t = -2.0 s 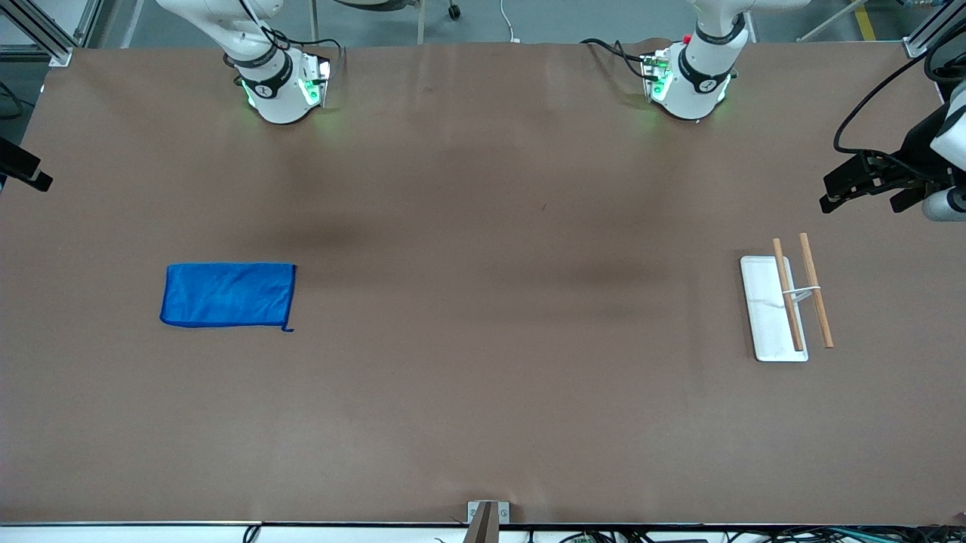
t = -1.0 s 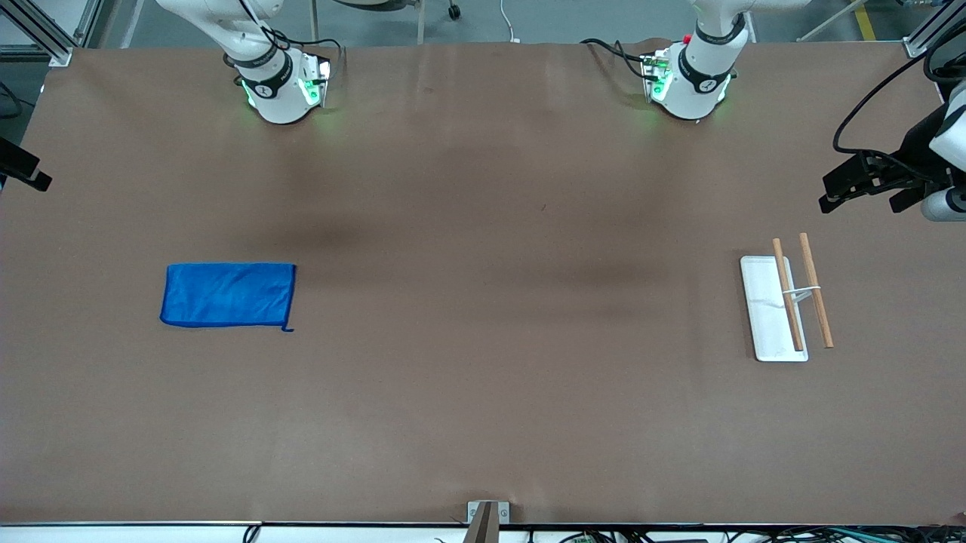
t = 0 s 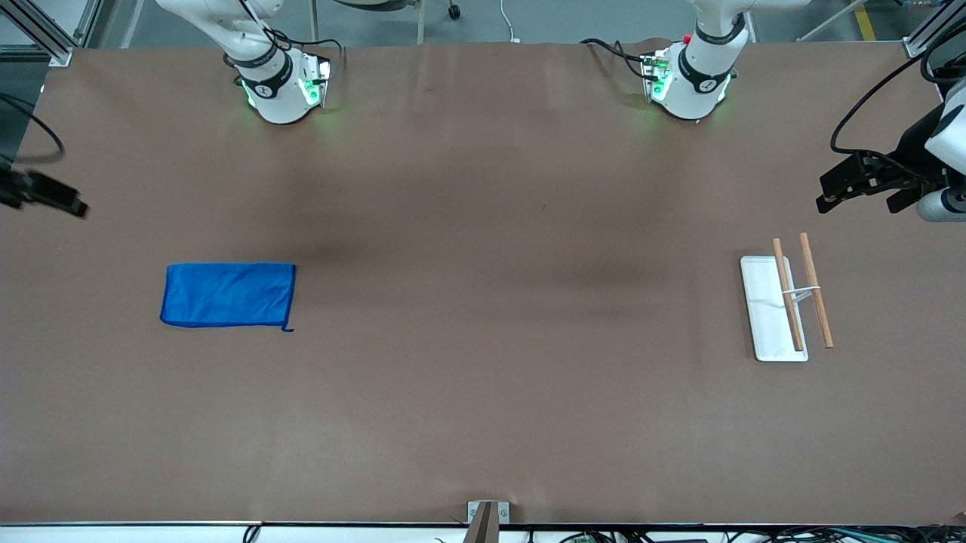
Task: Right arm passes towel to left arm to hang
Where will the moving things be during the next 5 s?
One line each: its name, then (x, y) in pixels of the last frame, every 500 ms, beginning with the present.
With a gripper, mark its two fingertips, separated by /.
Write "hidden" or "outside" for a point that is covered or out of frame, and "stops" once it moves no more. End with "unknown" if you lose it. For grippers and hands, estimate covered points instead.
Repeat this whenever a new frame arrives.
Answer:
blue towel: (228, 294) (228, 294) (228, 294) (228, 294) (228, 294) (231, 292) (221, 281) (286, 259) (384, 221) (485, 180) (513, 159)
robot's left gripper: (823, 207)/(887, 206) (822, 207)/(886, 207) (820, 207)/(885, 207) (817, 208)/(881, 208) (813, 211)/(876, 211) (813, 211)/(876, 211) (813, 211)/(876, 211) (811, 212)/(874, 212) (790, 207)/(854, 214) (697, 166)/(744, 187) (647, 140)/(672, 171)
robot's right gripper: (22, 201)/(81, 209) (132, 283)/(177, 288) (175, 300)/(215, 303) (191, 301)/(228, 303) (204, 296)/(230, 297) (216, 291)/(219, 291) (203, 277)/(207, 277) (270, 251)/(273, 250) (376, 218)/(378, 217) (480, 168)/(482, 166) (549, 119)/(550, 118)

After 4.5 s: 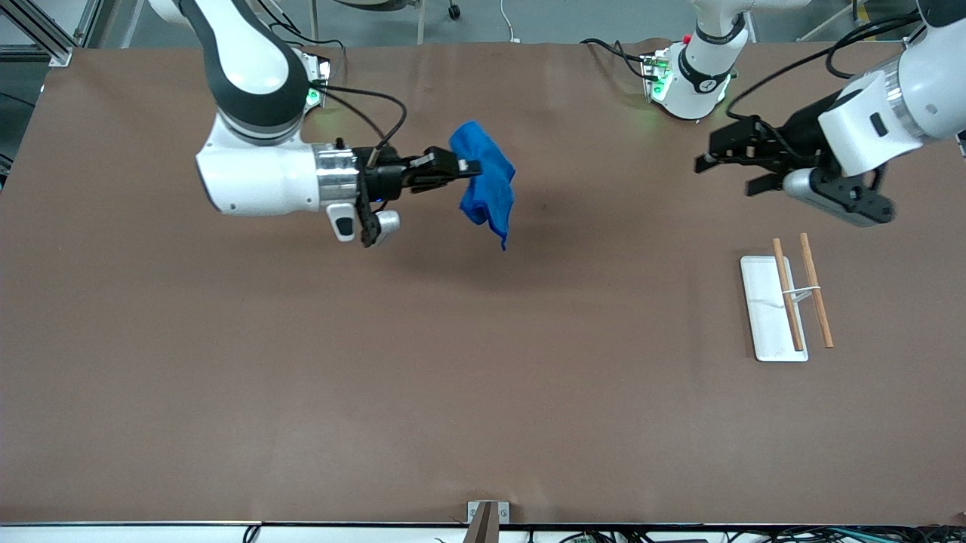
blue towel: (486, 180) (513, 158) (541, 137) (565, 119) (566, 119) (570, 118) (582, 126) (594, 206) (692, 237) (734, 260) (775, 283)
robot's left gripper: (697, 165)/(743, 187) (647, 140)/(671, 171) (659, 117)/(657, 147) (638, 121)/(620, 148) (592, 133)/(578, 158) (587, 143)/(582, 152) (603, 151)/(602, 151) (631, 157)/(631, 158) (730, 215)/(731, 215) (820, 271)/(820, 271) (888, 274)/(890, 274)
robot's right gripper: (481, 167)/(482, 166) (549, 118)/(550, 117) (564, 106)/(565, 105) (565, 106)/(566, 105) (567, 106)/(567, 105) (568, 105)/(568, 104) (567, 106)/(568, 104) (501, 167)/(522, 153) (360, 240)/(398, 236) (167, 249)/(217, 258) (33, 200)/(93, 209)

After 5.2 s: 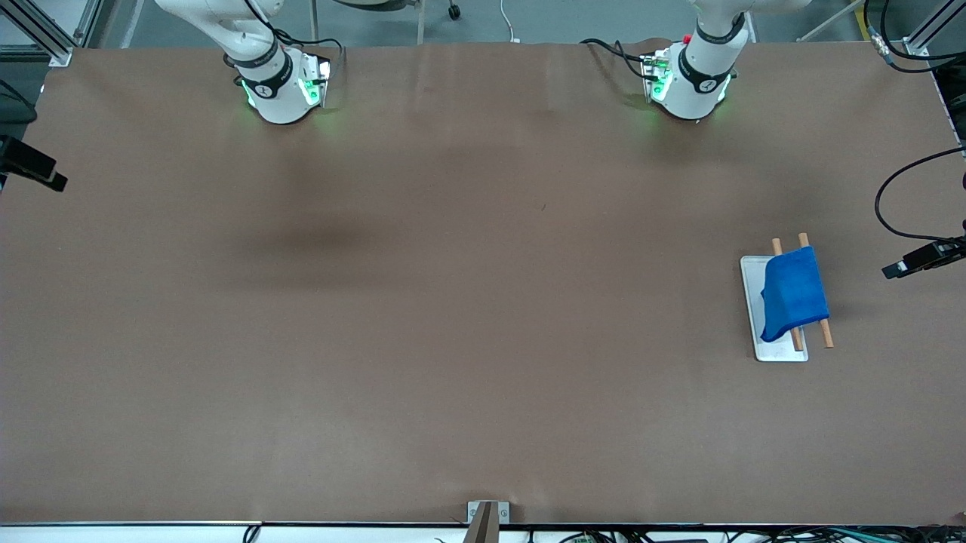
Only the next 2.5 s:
robot's left gripper: (886, 274)/(895, 273) (893, 275)/(927, 276) (867, 251)/(921, 253) (868, 182)/(935, 187) stops

